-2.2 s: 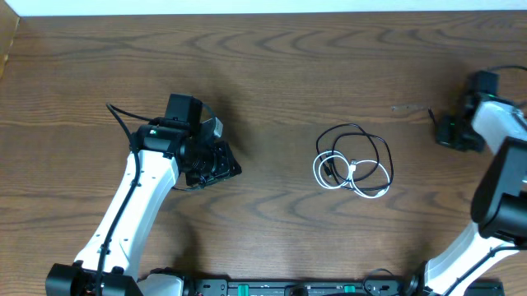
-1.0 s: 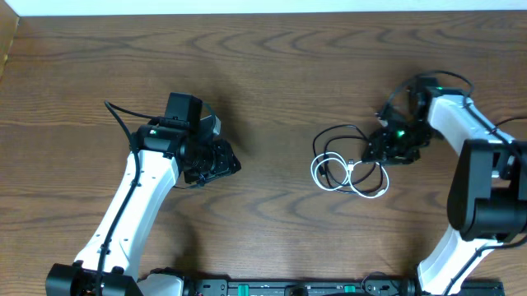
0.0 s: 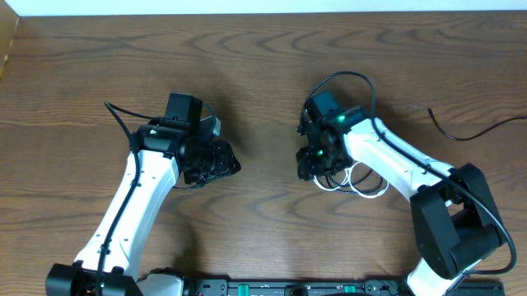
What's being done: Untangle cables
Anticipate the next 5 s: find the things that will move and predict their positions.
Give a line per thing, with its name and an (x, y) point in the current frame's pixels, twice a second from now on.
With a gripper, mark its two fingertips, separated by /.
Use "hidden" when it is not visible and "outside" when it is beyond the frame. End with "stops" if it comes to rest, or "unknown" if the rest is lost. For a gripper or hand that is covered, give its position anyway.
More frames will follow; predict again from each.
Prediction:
white cable: (349, 175) (334, 144) (312, 102) (287, 74) (323, 64) (357, 92) (414, 120) (471, 148) (506, 164) stops
coiled black cable: (348, 160) (334, 151) (314, 138) (293, 117) (296, 123) (296, 122) (296, 122) (296, 122) (296, 122) (295, 123) (290, 127)
robot's right gripper: (300, 175)/(318, 171) (309, 177)/(310, 177) (289, 76)/(289, 76) (293, 6)/(293, 6) (311, 28)/(311, 28) (443, 0)/(443, 0) outside (479, 68)/(503, 78) (363, 94)/(384, 94) (316, 113)/(333, 109) (308, 112)/(324, 108)

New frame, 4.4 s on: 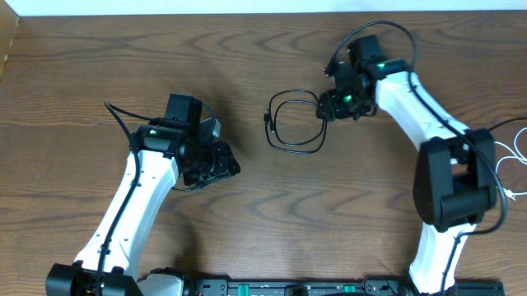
coiled black cable: (296, 122) (291, 126) (286, 130) (284, 138) (301, 124) (324, 126) (324, 126) (317, 129) (299, 137) (281, 144) (270, 149)
robot's left gripper: (223, 174)/(239, 169) (223, 174)/(238, 169) (223, 175)/(238, 170) (223, 175)/(238, 170) (223, 175)/(238, 170) (223, 175)/(238, 170) (223, 175)/(238, 170) (223, 175)/(238, 170) (223, 174)/(239, 169) (223, 174)/(239, 169) (227, 162)/(242, 157)
robot's right gripper: (318, 113)/(336, 110) (311, 109)/(327, 105) (317, 120)/(317, 120) (305, 132)/(305, 132) (303, 89)/(303, 89) (316, 111)/(328, 106) (303, 138)/(316, 132) (308, 151)/(316, 146) (310, 165)/(310, 165) (291, 114)/(291, 114) (297, 113)/(298, 112)

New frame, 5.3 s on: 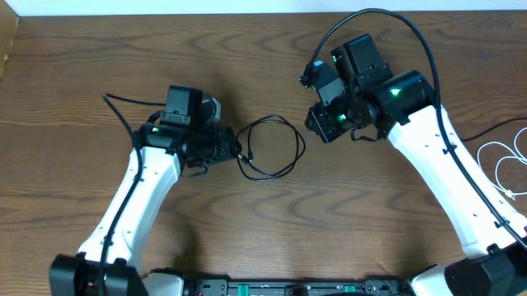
coiled black cable: (270, 149) (270, 149) (270, 149) (270, 149) (270, 149) (272, 149) (274, 148) (288, 144) (292, 133) (292, 120) (289, 108)
robot's left gripper: (223, 151)/(240, 146) (228, 164)/(243, 159) (249, 167)/(269, 168) (282, 137)/(304, 145) (290, 147)/(309, 155) (303, 160)/(307, 162) (311, 146)/(312, 147) (314, 143)/(316, 144) (297, 114)/(298, 115) (301, 96)/(303, 96) (297, 75)/(299, 75)
robot's right gripper: (308, 125)/(314, 121) (318, 126)/(325, 123) (353, 120)/(367, 119) (384, 128)/(396, 130) (401, 128)/(413, 130) (401, 126)/(412, 129) (397, 126)/(408, 128) (369, 125)/(381, 127) (337, 142)/(346, 144) (296, 140)/(312, 146) (280, 123)/(293, 135)

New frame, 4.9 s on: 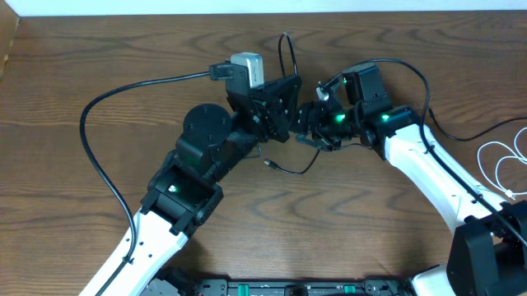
coiled black cable: (291, 109) (283, 104) (282, 102) (268, 95) (267, 92) (329, 68) (392, 43) (441, 48) (469, 95) (497, 143) (493, 150)
robot's left gripper: (298, 77)/(299, 77) (287, 68)/(288, 68) (282, 66)/(284, 66) (261, 51)/(262, 50) (260, 46)/(262, 45) (226, 112)/(252, 102) (210, 165)/(239, 157) (209, 171)/(239, 163) (209, 172)/(239, 164) (208, 174)/(238, 166) (201, 169)/(234, 160)
robot's right gripper: (281, 124)/(294, 136) (286, 142)/(301, 140) (267, 137)/(275, 114) (256, 124)/(265, 102) (251, 116)/(252, 115) (265, 119)/(265, 119) (349, 17)/(349, 17) (515, 40)/(515, 40) outside outside (475, 90)/(500, 98)

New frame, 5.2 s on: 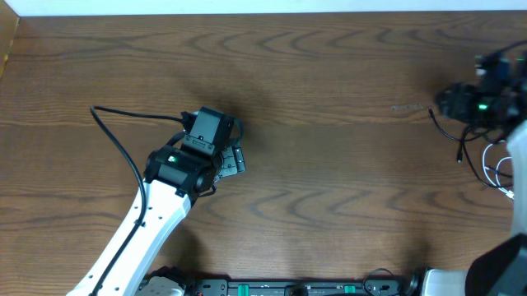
robot's left gripper: (198, 161)/(234, 154) (181, 184)/(218, 179) (183, 186)/(220, 183) (155, 196)/(200, 192) stops
robot's right gripper: (434, 97)/(458, 104) (382, 142)/(416, 144) (388, 152)/(431, 154) (395, 182)/(441, 183) (393, 195)/(439, 196) (393, 195)/(439, 196) (393, 195)/(439, 196) (402, 179)/(452, 178) (394, 157)/(444, 153) (393, 158)/(443, 153) (384, 168)/(432, 161)

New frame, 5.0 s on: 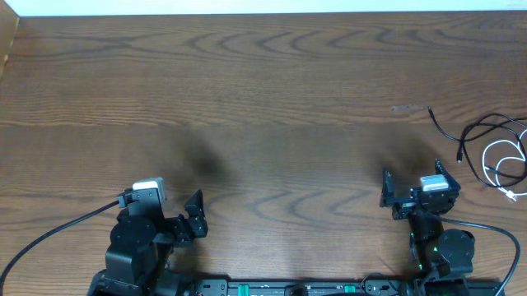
robot's left gripper: (155, 196)/(200, 193) (155, 196)/(200, 193) (155, 196)/(200, 193) (155, 196)/(200, 193) (155, 196)/(200, 193) (155, 196)/(200, 193) (155, 196)/(200, 193) (155, 196)/(200, 193) (134, 192)/(177, 179) (130, 174)/(170, 162) (125, 163)/(170, 155)

